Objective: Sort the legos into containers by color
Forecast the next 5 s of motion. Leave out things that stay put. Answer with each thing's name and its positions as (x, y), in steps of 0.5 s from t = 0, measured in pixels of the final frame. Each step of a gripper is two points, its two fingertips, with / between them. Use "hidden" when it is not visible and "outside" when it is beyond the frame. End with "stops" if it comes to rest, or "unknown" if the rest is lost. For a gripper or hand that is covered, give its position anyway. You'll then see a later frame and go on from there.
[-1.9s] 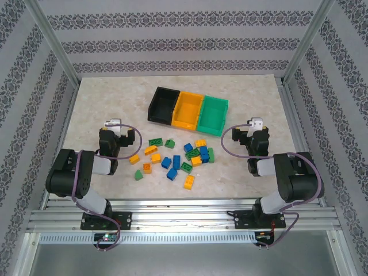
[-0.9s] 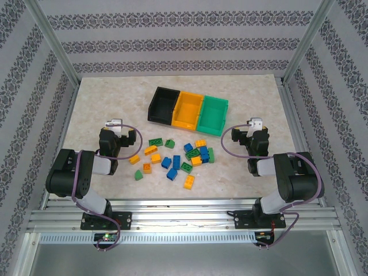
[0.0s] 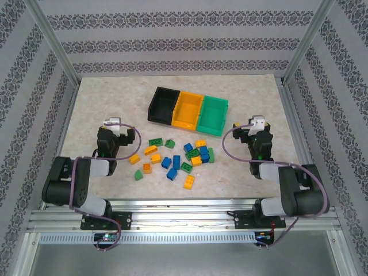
long green brick: (156, 142) (156, 142) (156, 142) (156, 142) (155, 141) (157, 131) (160, 110) (169, 101) stops
robot's left gripper: (110, 126)/(130, 127) (107, 121)/(126, 117) (138, 137)/(154, 134) (147, 141)/(165, 144) (148, 143)/(161, 145) (151, 131)/(163, 133) (150, 103)/(167, 105) (152, 129)/(169, 133) (169, 139)/(183, 145) (185, 141)/(196, 149) (185, 144)/(191, 148)
robot's right gripper: (238, 123)/(258, 122) (240, 109)/(259, 112) (227, 124)/(244, 129) (231, 128)/(248, 134) (231, 127)/(248, 134) (231, 127)/(248, 134) (231, 127)/(249, 133) (230, 127)/(247, 133) stops

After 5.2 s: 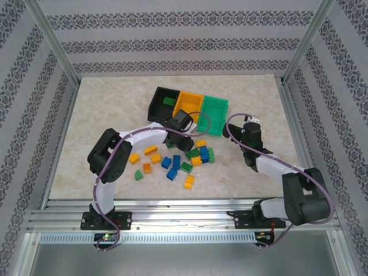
robot's left gripper: (184, 144)/(189, 146) (187, 108)/(193, 111) (180, 127)/(193, 134) (196, 145)/(206, 154) (202, 153)/(210, 162) (196, 150)/(205, 161) (183, 140)/(194, 149) (182, 144)/(193, 152) (186, 147)/(195, 155) (176, 144)/(187, 153) (152, 140)/(165, 145)

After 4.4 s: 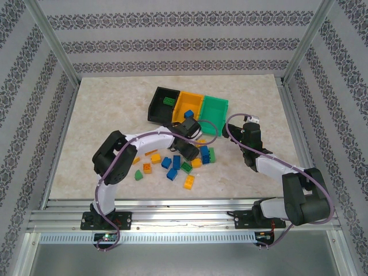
long yellow brick: (151, 150) (151, 150) (151, 150) (151, 150) (151, 149) hidden hidden (219, 112) stops
robot's left gripper: (181, 145)/(192, 154) (157, 137)/(170, 142) (144, 147)/(157, 151) (151, 150)/(156, 151) (163, 140)/(167, 141) (201, 113)/(204, 114) (194, 121)/(205, 126) (194, 146)/(205, 152) (200, 150)/(210, 157) (203, 155)/(208, 158) (195, 136)/(199, 139)

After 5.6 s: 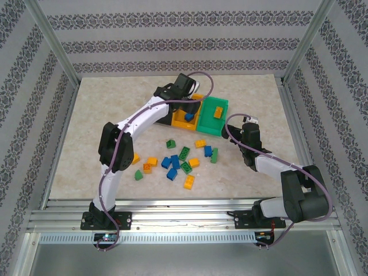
small blue brick: (208, 151) (208, 151) (208, 151) (208, 151) (208, 151) hidden hidden hidden (182, 116) stops
robot's left gripper: (182, 100)/(194, 106) (190, 134)/(200, 140) (200, 143)/(209, 149) (201, 147)/(212, 151) (202, 147)/(213, 150) (197, 151)/(206, 153) (195, 148)/(200, 150) (179, 107)/(185, 108) (171, 117)/(185, 121) (158, 141)/(171, 145) (167, 147)/(178, 149)

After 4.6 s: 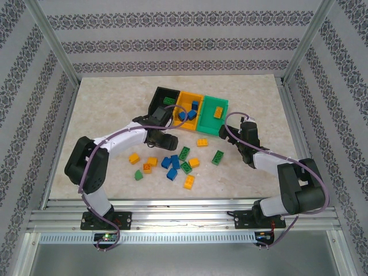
small green brick: hidden hidden (174, 143) (173, 143) (172, 143) (171, 142) hidden hidden (164, 105) hidden hidden
robot's left gripper: (159, 142)/(173, 146) (169, 148)/(176, 149) (165, 143)/(178, 145) (169, 139)/(181, 142) (170, 142)/(178, 144) (170, 138)/(176, 140) (159, 103)/(166, 104) (158, 111)/(169, 113) (175, 142)/(185, 147) (180, 148)/(189, 154) (180, 150)/(185, 153)

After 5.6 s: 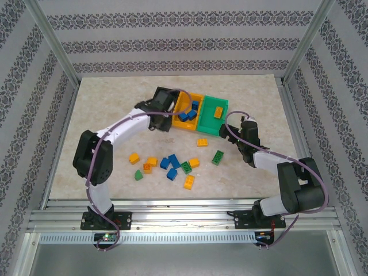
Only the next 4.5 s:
robot's left gripper: (161, 123)/(166, 125) (157, 89)/(168, 93) (157, 117)/(168, 121) (180, 134)/(189, 140) (204, 151)/(213, 159) (208, 152)/(219, 158) (210, 155)/(221, 162) (214, 157)/(219, 160) (198, 145)/(203, 148) (168, 114)/(173, 115)
robot's right gripper: (224, 127)/(240, 133) (224, 126)/(241, 132) (224, 126)/(240, 132) (225, 126)/(241, 132) (228, 124)/(244, 131) (230, 125)/(247, 132) stops

